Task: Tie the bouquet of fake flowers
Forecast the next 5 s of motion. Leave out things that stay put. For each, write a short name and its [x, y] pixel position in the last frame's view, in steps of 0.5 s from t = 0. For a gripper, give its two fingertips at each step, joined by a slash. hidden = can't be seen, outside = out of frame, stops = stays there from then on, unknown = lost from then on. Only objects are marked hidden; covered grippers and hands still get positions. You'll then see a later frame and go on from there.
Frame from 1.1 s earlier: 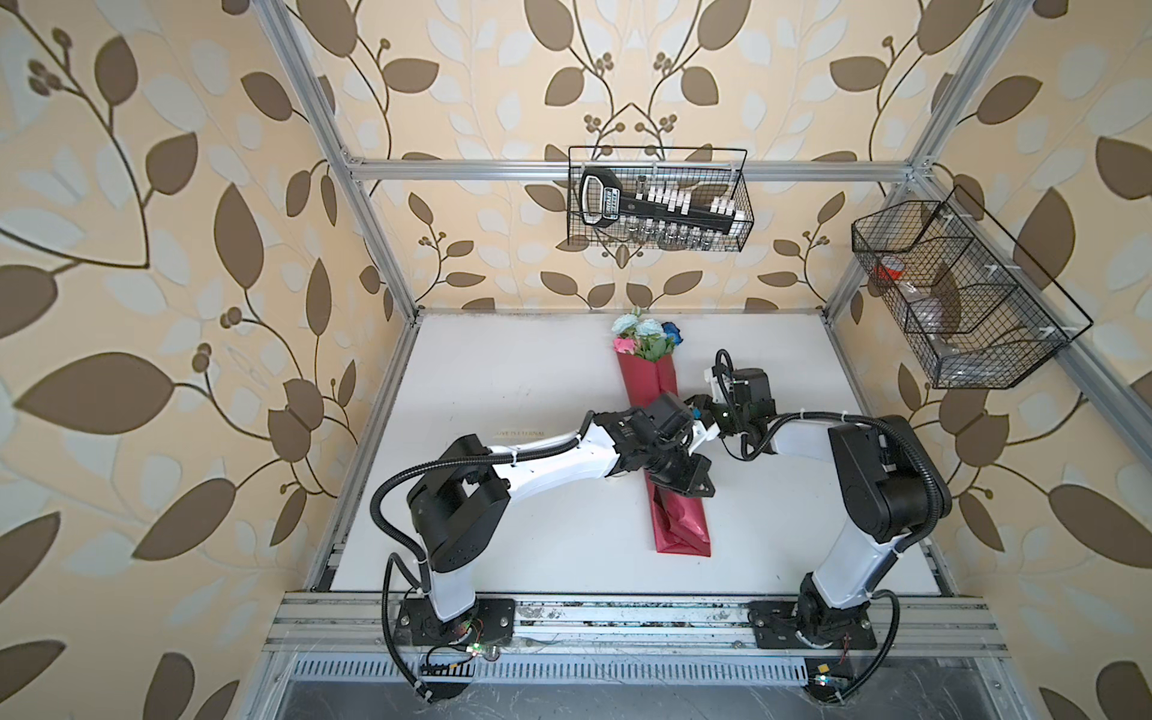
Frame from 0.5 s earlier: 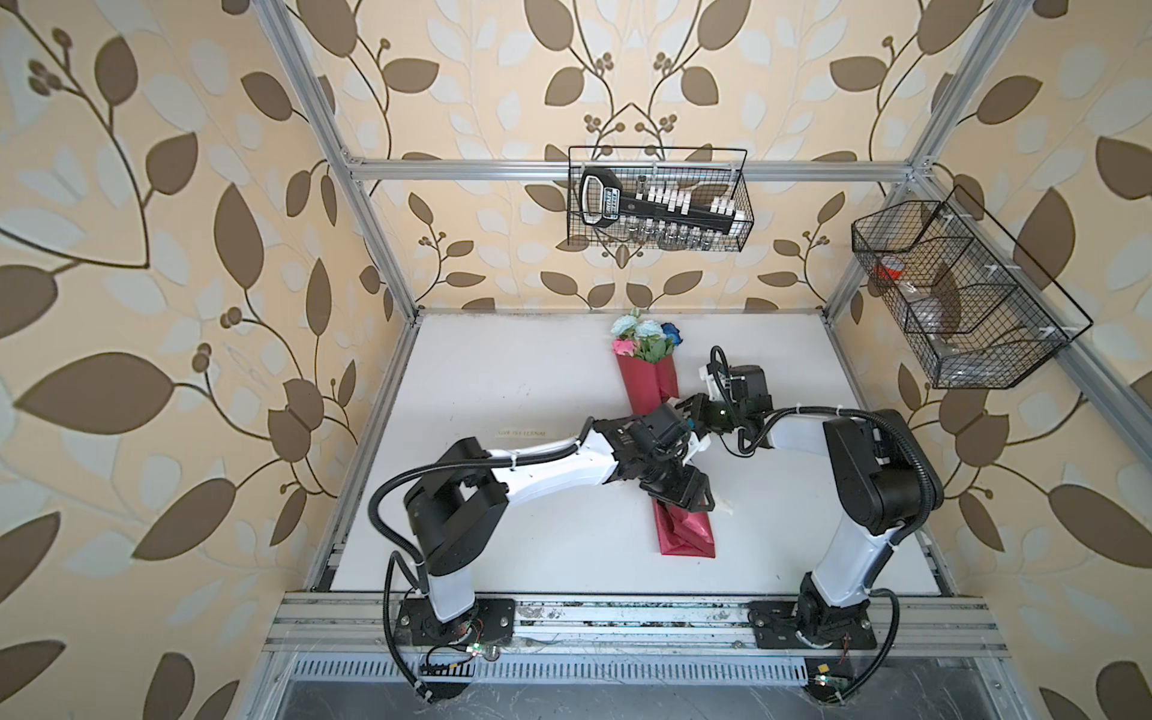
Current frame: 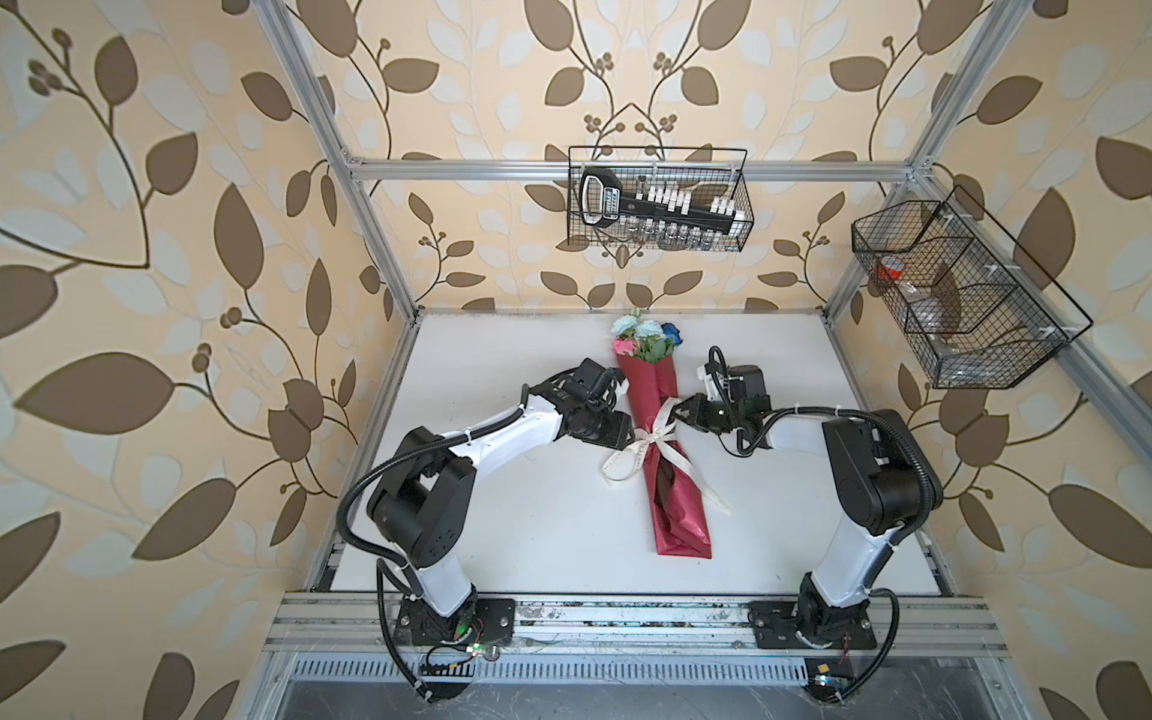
robot's left gripper: [614, 435]/[634, 439] [626, 441]/[639, 447] [633, 449]/[634, 449] [635, 450]/[635, 451] [636, 450]/[636, 450] [635, 452]/[635, 452] [638, 446]/[638, 446] [635, 439]/[635, 439] [624, 440]/[625, 440] [605, 440]/[624, 436] [547, 387]/[590, 385]
robot's right gripper: [670, 411]/[674, 412] [671, 412]/[671, 412] [672, 411]/[672, 411] [673, 409]/[675, 410] [676, 410]/[676, 410] [688, 417]/[689, 417] [697, 412]/[697, 412] [706, 428]/[706, 428] [703, 431]/[703, 431] [690, 425]/[701, 429] [725, 398]/[752, 407]

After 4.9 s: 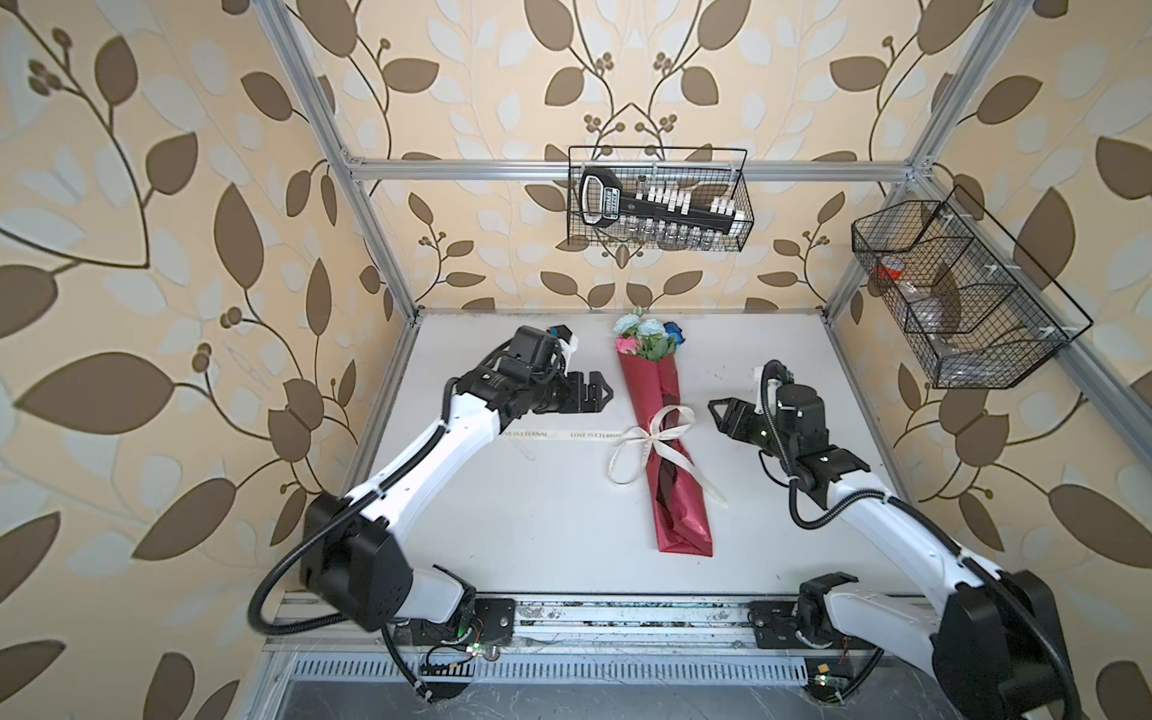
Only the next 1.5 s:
robot's left gripper: [570, 397]/[611, 394] [465, 435]/[514, 432] [454, 439]/[499, 434] [472, 424]/[512, 423]
robot's right gripper: [709, 405]/[731, 411] [765, 413]/[809, 429] [786, 421]/[832, 438] [770, 415]/[815, 425]

